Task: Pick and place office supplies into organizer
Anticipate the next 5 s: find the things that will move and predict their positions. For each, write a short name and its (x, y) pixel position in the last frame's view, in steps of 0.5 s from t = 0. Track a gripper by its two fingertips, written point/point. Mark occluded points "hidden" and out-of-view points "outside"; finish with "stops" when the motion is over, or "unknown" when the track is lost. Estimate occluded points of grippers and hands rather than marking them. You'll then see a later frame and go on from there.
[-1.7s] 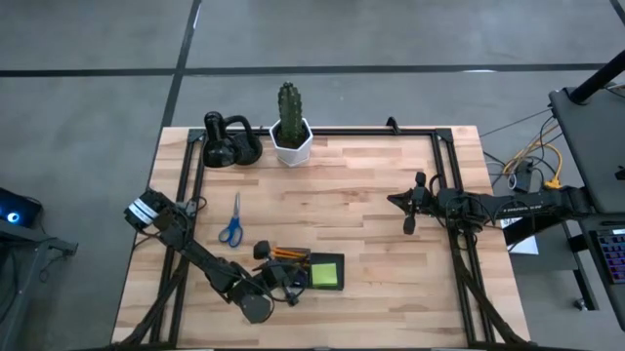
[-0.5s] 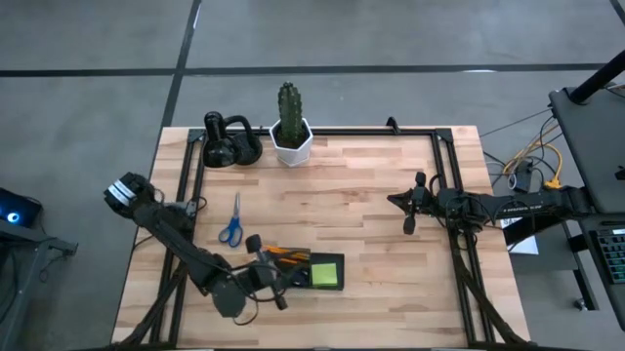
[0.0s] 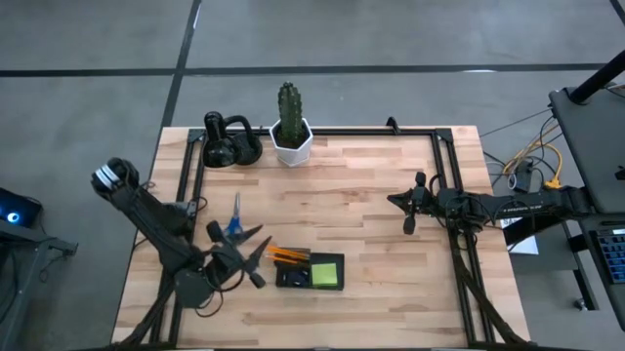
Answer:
robot's left gripper: (261, 225)/(268, 233) (285, 251)/(288, 261) (305, 211)/(308, 221) (266, 199)/(273, 205) (235, 221)/(243, 224) (230, 232)/(238, 235) (229, 235)/(236, 237) (230, 237)/(237, 239) (232, 237)/(237, 239) (235, 238)/(237, 239) (237, 236)/(240, 238)

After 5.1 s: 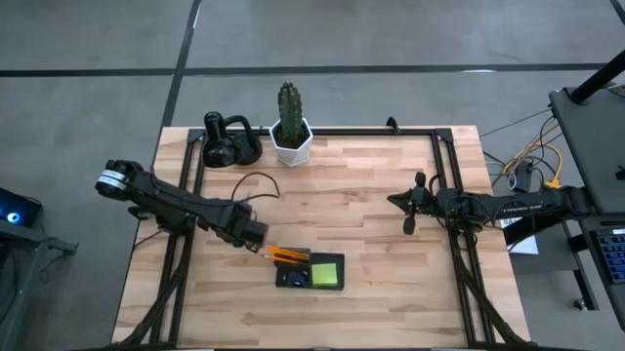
blue scissors: hidden (244, 220) (246, 219) (250, 231) stops
black desk organizer with supplies: (310, 270) (310, 270) (310, 270) (310, 270) (310, 270) (310, 270) (306, 266) (305, 265) (304, 264) (302, 264) (297, 262)
robot's left gripper: (237, 236)/(240, 237) (238, 231)/(241, 232) (240, 228)/(240, 228) (246, 228)/(246, 228) (248, 228)/(248, 228) (236, 238)/(246, 242) (241, 240)/(251, 243) (236, 231)/(247, 234) (247, 223)/(257, 226) (245, 235)/(255, 236) (254, 236)/(263, 238)

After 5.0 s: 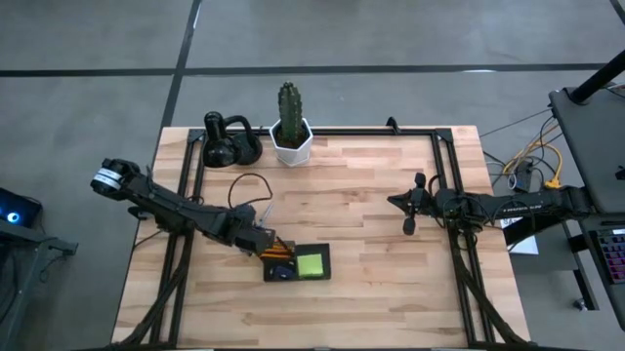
black desk organizer with supplies: (297, 262) (311, 267) (311, 267) (310, 265) (310, 263) (310, 262) (310, 261) (308, 261) (309, 262) (317, 264) (329, 267)
robot's left gripper: (254, 236)/(263, 238) (272, 238)/(281, 240) (258, 224)/(266, 226) (244, 239)/(254, 241) (250, 237)/(259, 239) (233, 231)/(244, 233) (242, 234)/(247, 244) (251, 241)/(251, 252) (256, 242)/(256, 253) (280, 251)/(280, 262) (281, 241)/(282, 253)

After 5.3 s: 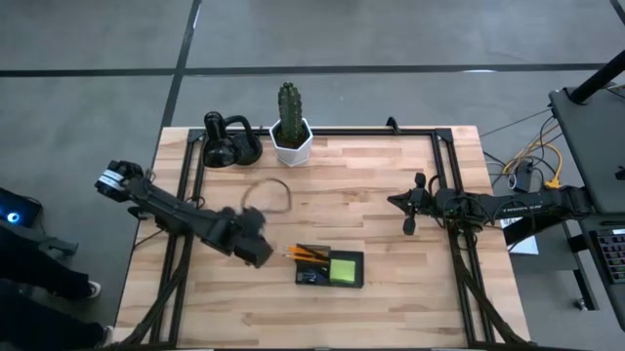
blue scissors: (254, 232) (254, 232) (254, 232) (255, 231) (255, 231) (256, 230) (256, 229) (256, 227) (262, 220) (276, 209) (311, 204)
robot's left gripper: (256, 231)/(263, 239) (242, 239)/(252, 242) (244, 240)/(254, 242) (246, 242)/(256, 244) (250, 242)/(260, 244) (249, 244)/(258, 247) (249, 246)/(250, 247) (247, 248)/(248, 248) (256, 235)/(256, 235) (270, 219)/(271, 220) (296, 204)/(297, 205)

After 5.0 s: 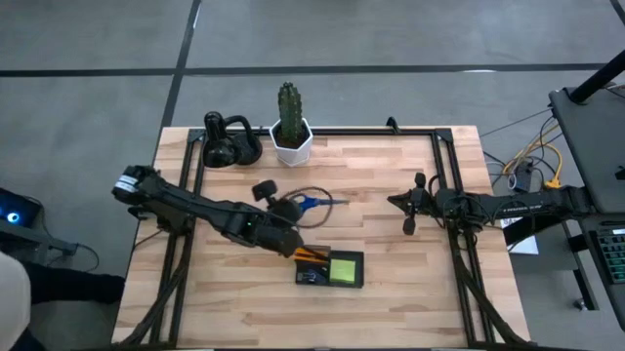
blue scissors: (311, 204) (321, 209) (316, 216) (312, 224) (311, 227) (309, 228) (304, 231) (306, 235) stops
robot's left gripper: (296, 204)/(297, 205) (305, 200)/(305, 201) (302, 204)/(302, 204) (302, 211)/(302, 211) (305, 215)/(304, 215) (303, 217)/(303, 217) (298, 219)/(297, 219) (302, 223)/(301, 223) (306, 226)/(305, 226) stops

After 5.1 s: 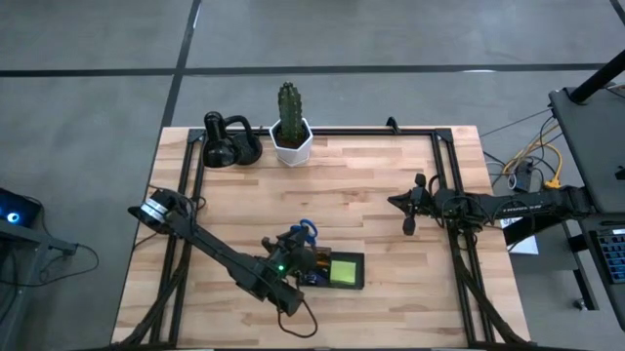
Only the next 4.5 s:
blue scissors: (308, 239) (307, 239) (307, 240) (311, 243) (315, 246) (317, 249) (319, 251) (321, 253) (324, 256) (332, 257)
robot's left gripper: (306, 226)/(303, 226) (308, 226)/(302, 225) (308, 227)/(301, 225) (312, 229)/(306, 229) (314, 232)/(309, 233) (317, 234)/(313, 236) (316, 236)/(312, 238) (317, 237)/(314, 240) (320, 244)/(317, 249) (319, 248)/(317, 254)

